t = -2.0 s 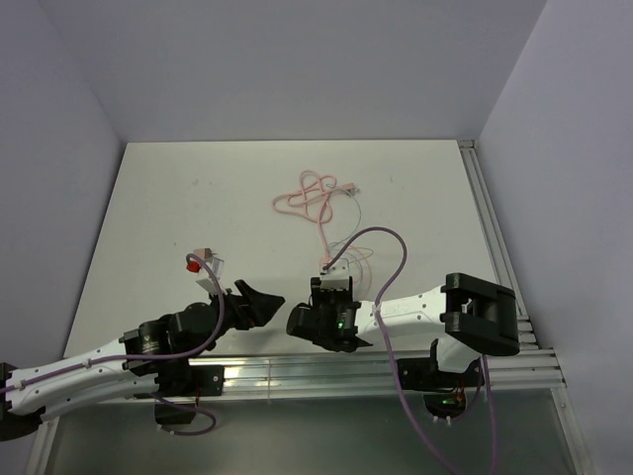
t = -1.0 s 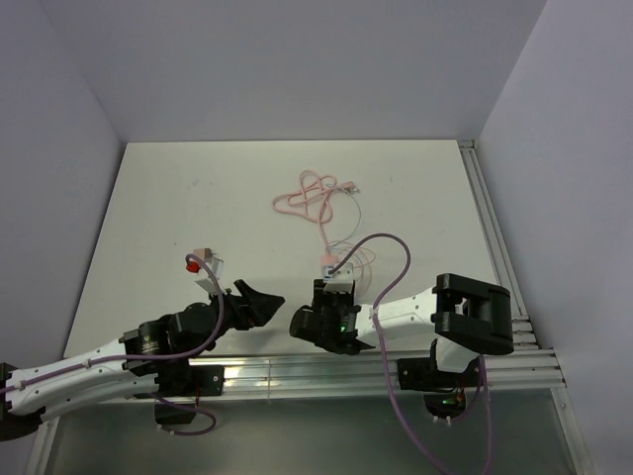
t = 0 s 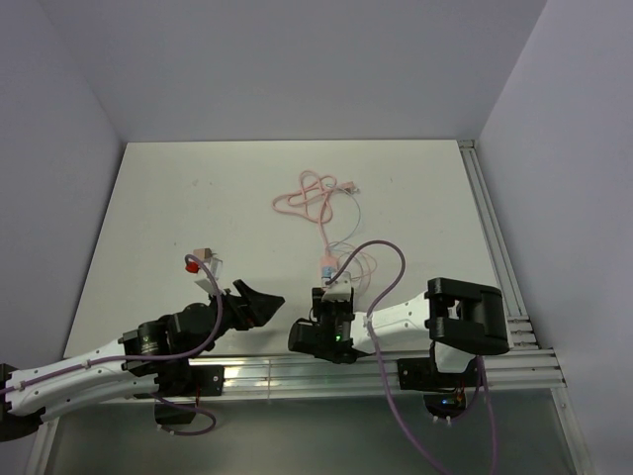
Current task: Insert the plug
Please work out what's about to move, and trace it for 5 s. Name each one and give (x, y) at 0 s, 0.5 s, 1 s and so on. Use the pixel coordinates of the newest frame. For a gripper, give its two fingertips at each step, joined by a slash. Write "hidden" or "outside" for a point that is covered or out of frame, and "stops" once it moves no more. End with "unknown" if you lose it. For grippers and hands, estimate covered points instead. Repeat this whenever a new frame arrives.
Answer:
brownish-pink plug adapter: (203, 257) (203, 257) (203, 257) (203, 257) (203, 257) (203, 257) (210, 264) (278, 285) (332, 313) hidden hidden
robot's left gripper: (262, 300)/(282, 298) (261, 301)/(282, 299) (249, 284)/(278, 275) (202, 253)/(225, 228) (194, 263)/(209, 236) (198, 273)/(208, 248) (200, 267)/(206, 255) (274, 247)/(283, 245) (327, 317)/(336, 326) stops
robot's right gripper: (323, 292)/(339, 291) (310, 319)/(338, 312) (313, 315)/(338, 305) (337, 303)/(362, 300) (343, 308)/(367, 304) (348, 308)/(371, 306) (344, 310)/(368, 307) (331, 307)/(354, 303) (331, 293)/(353, 289) (331, 316)/(348, 310) (323, 314)/(337, 310)

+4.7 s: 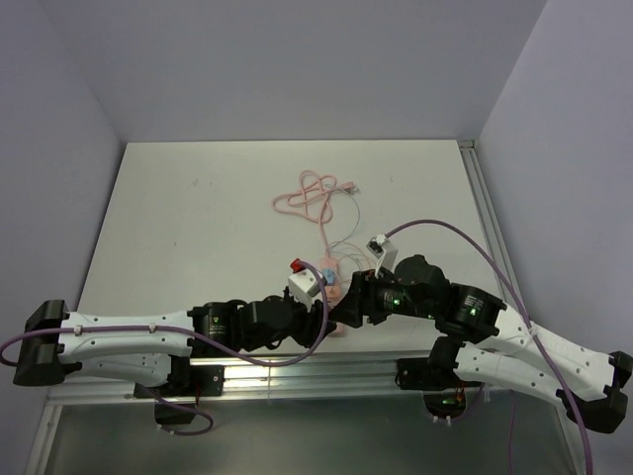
robot's left gripper: (323, 313)/(335, 324) (322, 316)/(333, 327) (300, 297)/(328, 316) (258, 297)/(282, 299) (262, 312)/(286, 310) stops
robot's right gripper: (329, 315)/(345, 309) (323, 317)/(330, 314) (338, 303)/(346, 302) (353, 300)/(361, 301) (343, 310)/(352, 309) (332, 314)/(341, 311) (325, 307)/(335, 305) (327, 314)/(337, 313) (325, 314)/(335, 312) (324, 319)/(334, 317) (324, 319)/(334, 317)

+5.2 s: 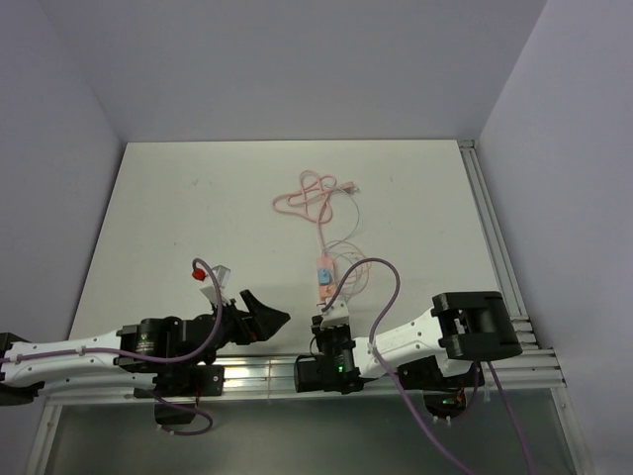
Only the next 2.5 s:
robot's left gripper: (265, 317)/(288, 314) (264, 317)/(286, 314) (266, 318)/(289, 315) (267, 318)/(290, 315) (269, 316)/(295, 313) (275, 298)/(299, 291)
robot's right gripper: (323, 319)/(333, 316) (323, 318)/(333, 316) (315, 335)/(345, 327) (315, 326)/(347, 318) (341, 312)/(371, 311) (351, 306)/(380, 311)

